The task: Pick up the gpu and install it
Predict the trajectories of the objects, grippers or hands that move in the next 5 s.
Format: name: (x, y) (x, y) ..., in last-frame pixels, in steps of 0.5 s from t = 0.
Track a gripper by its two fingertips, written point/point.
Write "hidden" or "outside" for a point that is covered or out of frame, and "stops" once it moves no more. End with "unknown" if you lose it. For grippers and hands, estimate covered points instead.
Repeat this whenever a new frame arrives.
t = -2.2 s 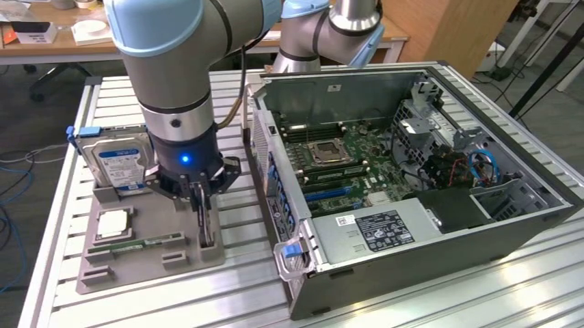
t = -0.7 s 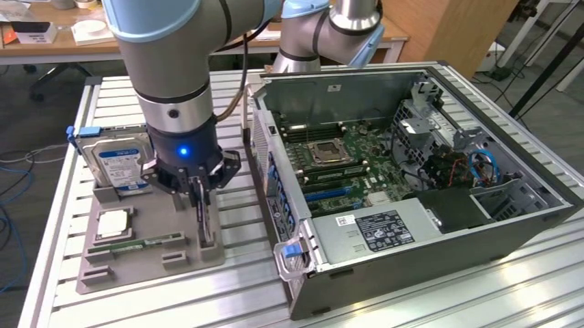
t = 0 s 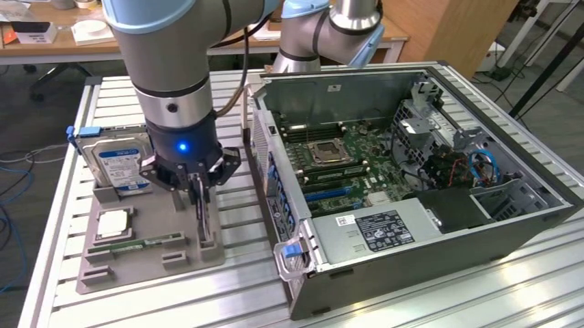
graphics card: (202, 207) (202, 206) (201, 204) (201, 203) (201, 201) (200, 200) (199, 198) stops
black two-finger gripper: (193, 204)/(209, 202) (193, 203)/(209, 201) (192, 202)/(209, 200) (192, 200)/(208, 198) (191, 198)/(208, 196) (191, 197)/(207, 195) (191, 195)/(207, 193) stops

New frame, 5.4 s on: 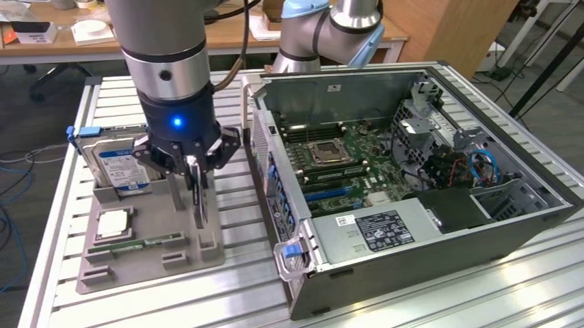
graphics card: (198, 193) (198, 191) (197, 189) (197, 187) (196, 185) (196, 184) (196, 183) (196, 183) (196, 181) (195, 179) (195, 177)
black two-finger gripper: (190, 190)/(206, 189) (189, 189)/(205, 187) (189, 186)/(205, 184) (188, 184)/(204, 182) (188, 182)/(204, 180) (187, 182)/(204, 180) (187, 181)/(204, 179) (187, 180)/(204, 178) (187, 179)/(203, 177) stops

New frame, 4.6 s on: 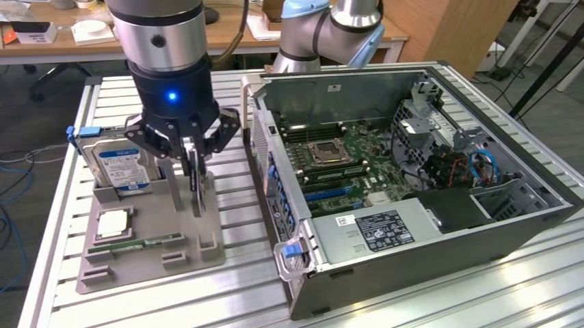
graphics card: (195, 179) (195, 176) (194, 173) (194, 170) (193, 167) (193, 164) (193, 163) (193, 162) (192, 161) stops
black two-finger gripper: (186, 177)/(203, 175) (186, 174)/(203, 172) (185, 171)/(203, 169) (185, 168)/(202, 167) (184, 165)/(202, 164) (184, 163)/(201, 161) (183, 161)/(201, 159) stops

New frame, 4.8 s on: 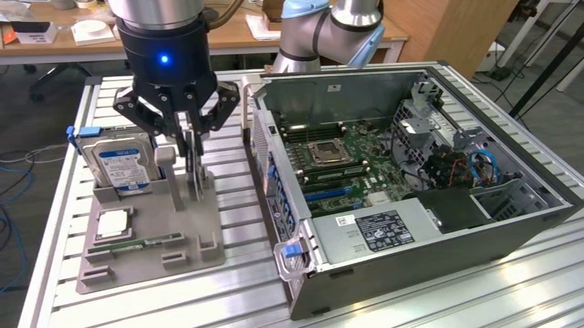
graphics card: (192, 159) (192, 156) (191, 154) (191, 152) (191, 151) (191, 149) (190, 147) stops
black two-finger gripper: (182, 158)/(200, 156) (182, 155)/(200, 154) (182, 153)/(199, 152) (181, 151)/(199, 150) (181, 150)/(199, 148) (181, 148)/(199, 146) (180, 147)/(199, 145) stops

